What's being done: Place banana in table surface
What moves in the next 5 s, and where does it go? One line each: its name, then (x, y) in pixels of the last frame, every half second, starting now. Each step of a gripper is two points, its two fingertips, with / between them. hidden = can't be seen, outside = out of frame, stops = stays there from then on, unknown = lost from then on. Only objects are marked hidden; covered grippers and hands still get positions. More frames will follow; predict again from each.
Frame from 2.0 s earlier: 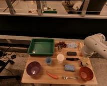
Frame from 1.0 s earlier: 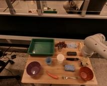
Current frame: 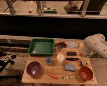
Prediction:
robot's right gripper: (84, 62)/(81, 50) (82, 59)/(80, 48) (80, 55)/(78, 45) (80, 52)/(78, 42) (81, 51)/(79, 42) (81, 50)/(80, 41) (81, 49)/(81, 41) (81, 49)/(81, 40) (80, 48)/(80, 40) (81, 49)/(81, 41) (81, 49)/(81, 42)

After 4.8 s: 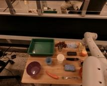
pale yellow banana: (81, 46) (80, 46) (80, 46) (79, 46) (79, 45) (80, 43) (80, 42) (80, 43) (80, 45) (80, 45) (80, 46)
robot's right gripper: (81, 49)/(81, 41) (81, 48)/(81, 43) (81, 47)/(80, 45) (82, 45)/(82, 43) (83, 43)/(83, 40) (84, 40)/(84, 38) (84, 40)/(84, 37) (84, 41)/(84, 38) (84, 43)/(85, 40) (84, 43)/(85, 41) (84, 44)/(84, 42)

